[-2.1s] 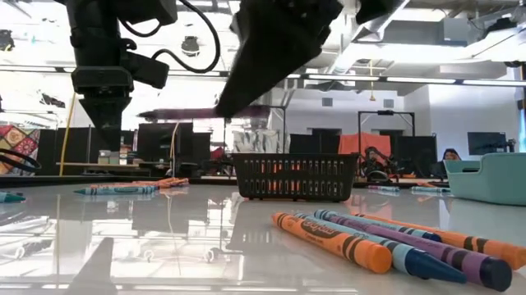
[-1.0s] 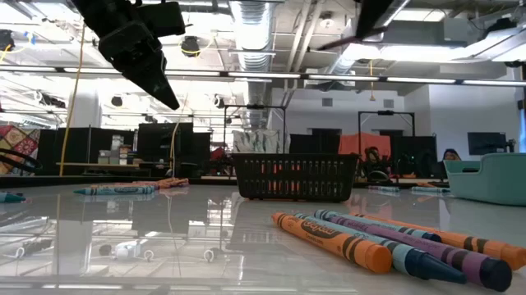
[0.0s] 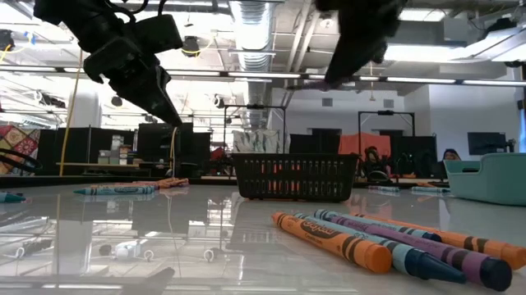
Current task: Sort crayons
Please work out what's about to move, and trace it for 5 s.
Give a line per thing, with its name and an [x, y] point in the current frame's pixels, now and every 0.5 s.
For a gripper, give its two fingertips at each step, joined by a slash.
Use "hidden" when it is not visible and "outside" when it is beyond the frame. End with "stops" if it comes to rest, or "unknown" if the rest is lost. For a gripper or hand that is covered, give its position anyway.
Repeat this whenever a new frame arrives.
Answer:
purple crayon: [319, 84] [299, 143] hidden hidden hidden hidden hidden hidden hidden hidden hidden
blue crayon: [113, 191] [113, 191] [113, 191] [113, 191] [115, 191] [138, 177] [219, 83] hidden hidden hidden hidden
robot's left gripper: [180, 124]/[179, 124] [151, 144]/[149, 144] [125, 162]/[121, 163] [127, 176]/[122, 177] [125, 200]/[121, 201] [142, 188]/[142, 188] [233, 85]/[233, 85] outside outside outside outside
robot's right gripper: [330, 83]/[330, 84] [306, 141]/[307, 142] [307, 142]/[309, 145] [306, 126]/[309, 131] [304, 122]/[307, 127] [304, 111]/[306, 116] [305, 19]/[307, 27] outside outside outside outside

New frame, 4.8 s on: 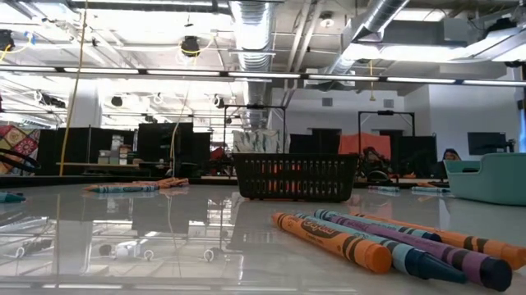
blue crayon: hidden hidden hidden hidden [434, 88] [477, 120] [499, 147] hidden hidden hidden hidden
robot's left gripper: outside outside outside outside [193, 89]/[185, 88] [156, 128]/[153, 129] [141, 146]/[138, 145] [128, 157]/[123, 154] [115, 177]/[111, 176] [111, 190]/[106, 191] [120, 189]/[119, 189]
robot's right gripper: outside outside outside outside [414, 74]/[414, 74] [452, 109]/[452, 109] [478, 138]/[478, 138] [493, 153]/[497, 153] [470, 141]/[477, 142] [464, 138]/[471, 139] [459, 136]/[465, 138]

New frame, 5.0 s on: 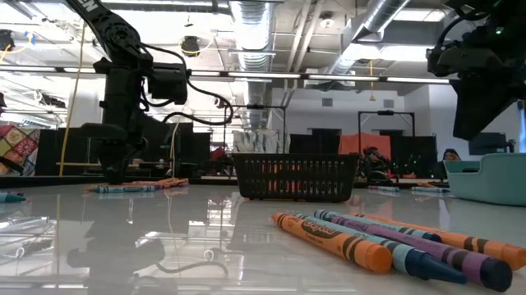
purple crayon: [136, 186] [162, 165] [195, 142] [263, 117] [269, 132] [282, 122] hidden hidden hidden hidden hidden
robot's left gripper: [120, 189]/[119, 189] [133, 184]/[133, 184] [184, 140]/[184, 140] [242, 129]/[242, 129] [247, 141]/[247, 141] [254, 139]/[253, 139] [267, 131]/[265, 129] [272, 130]/[268, 125] stops
robot's right gripper: [459, 136]/[465, 138] [459, 136]/[465, 138] [457, 136]/[463, 137] [450, 128]/[455, 131] [508, 85]/[495, 97] outside outside outside outside outside outside

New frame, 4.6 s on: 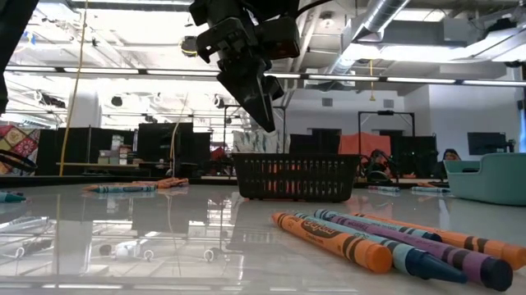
orange crayon: hidden hidden hidden hidden hidden hidden hidden [396, 52] [308, 78] [279, 122] [274, 144]
robot's left gripper: [272, 129]/[266, 124] [271, 129]/[265, 124] [270, 130]/[264, 125] [270, 130]/[264, 125] [269, 130]/[263, 125] [268, 132]/[262, 127] [256, 125]/[249, 123] [218, 84]/[212, 80] [153, 121]/[147, 117] [101, 155]/[97, 153] [63, 153]/[53, 148]
robot's right gripper: outside outside outside outside outside outside outside [399, 65]/[399, 65] [306, 82]/[306, 82] [278, 124]/[278, 124] [275, 148]/[275, 148]

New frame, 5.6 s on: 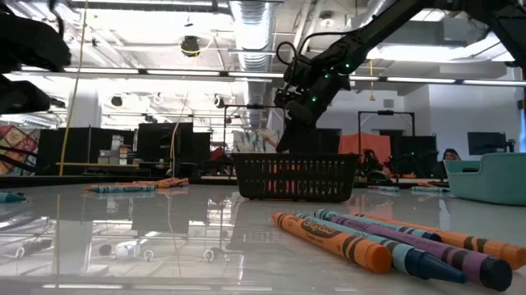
purple crayon: hidden hidden hidden hidden hidden hidden hidden [122, 72] [237, 97] [271, 129] hidden
blue crayon: [7, 197] [7, 197] [7, 197] [7, 197] [7, 197] [9, 195] [12, 193] [16, 191] stops
robot's left gripper: outside outside outside outside outside outside outside [154, 57]/[153, 57] [260, 78]/[260, 78] [287, 131]/[287, 131] [293, 128]/[292, 128]
robot's right gripper: [279, 150]/[279, 150] [277, 149]/[278, 150] [279, 151]/[280, 152] [279, 152]/[280, 153] [281, 153]/[282, 154] [288, 155]/[289, 156] [294, 120]/[294, 122] [342, 60]/[340, 67] outside outside outside

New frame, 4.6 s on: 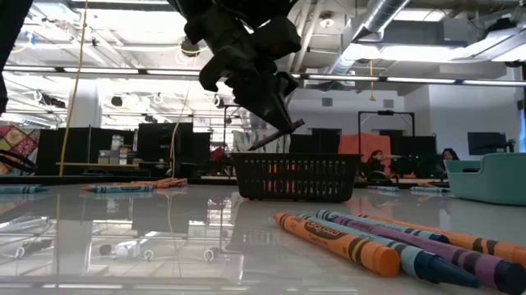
robot's left gripper: [291, 129]/[290, 129] [292, 128]/[292, 128] [292, 150]/[290, 150] [295, 148]/[291, 148] [295, 149]/[290, 149] [293, 149]/[289, 149] [292, 150]/[288, 150] [288, 152]/[283, 152] stops

